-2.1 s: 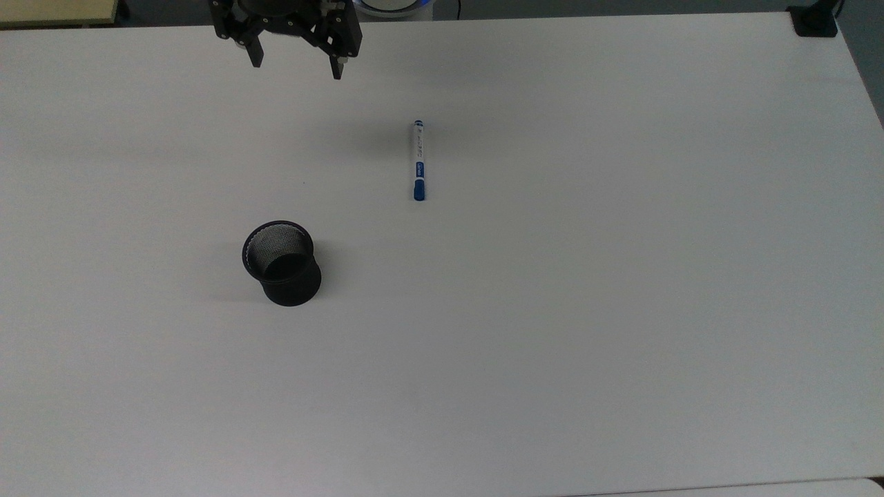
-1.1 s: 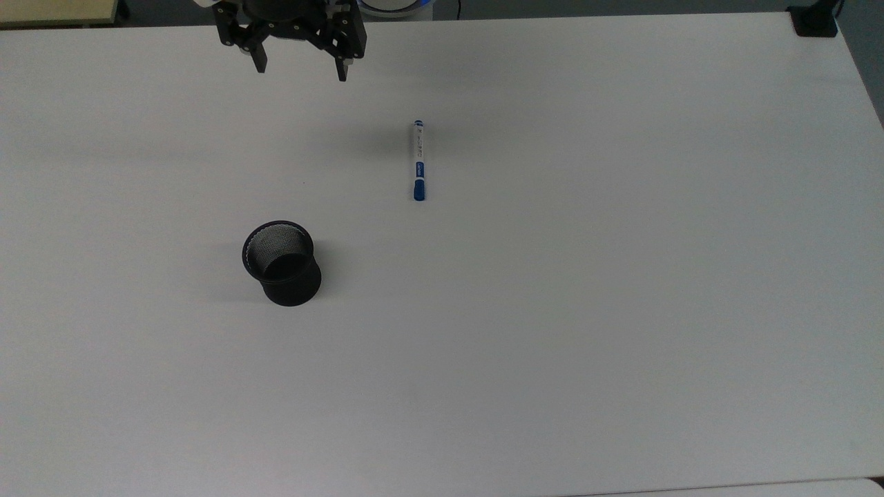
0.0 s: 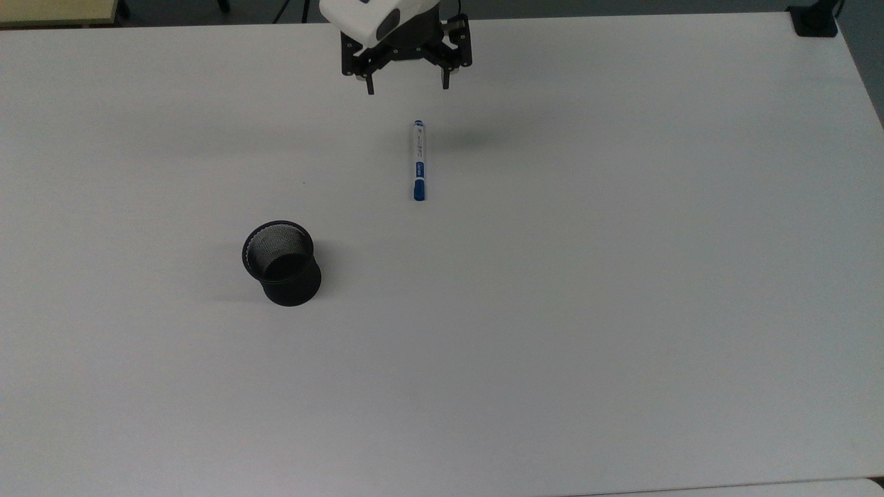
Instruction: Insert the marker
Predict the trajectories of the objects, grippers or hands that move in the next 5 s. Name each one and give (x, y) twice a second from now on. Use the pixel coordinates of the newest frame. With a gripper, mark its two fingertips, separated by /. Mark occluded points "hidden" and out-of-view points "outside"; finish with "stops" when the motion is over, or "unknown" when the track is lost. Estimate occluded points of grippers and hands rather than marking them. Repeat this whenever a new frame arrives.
white marker with blue cap: (418, 160) (418, 160) (418, 160) (418, 160) (421, 161) (427, 162) (428, 154) (429, 139) (432, 90) (415, 96) (345, 164)
gripper: (374, 89)/(442, 84) (382, 116)/(441, 111) (387, 149)/(440, 145) (389, 179)/(434, 176) (405, 192)/(435, 192) (422, 196)/(432, 196) (422, 196)/(432, 196) (420, 176)/(432, 176) (424, 119)/(437, 119) (408, 122)/(421, 122) (323, 192)/(338, 194)

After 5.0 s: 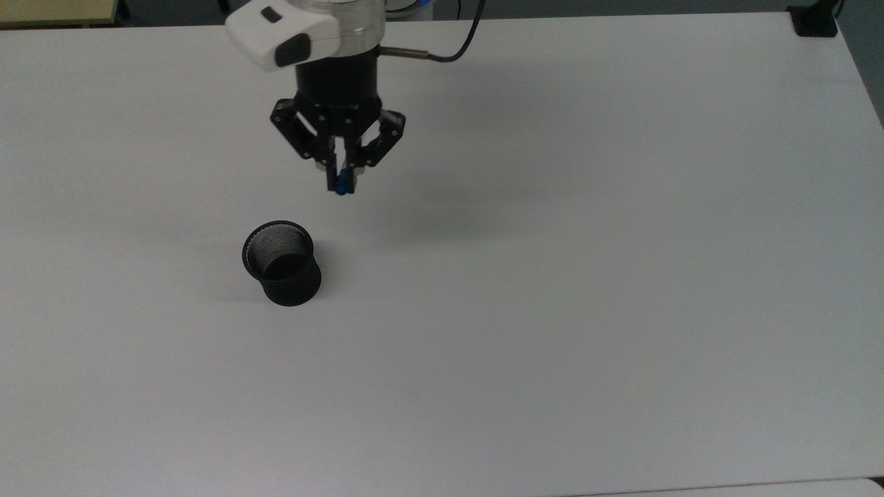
white marker with blue cap: (354, 157) (265, 223) (235, 248) (244, 261) (263, 244) (270, 248) (269, 263) (269, 271) (275, 269) (280, 266) (282, 265)
gripper: (334, 186)/(348, 188) (241, 247)/(255, 251) (198, 268)/(214, 273) (215, 270)/(230, 274) (237, 251)/(251, 254) (243, 262)/(256, 266) (231, 276)/(245, 280) (242, 290)/(255, 293) (250, 288)/(263, 291) (226, 272)/(282, 288) (256, 189)/(323, 213)

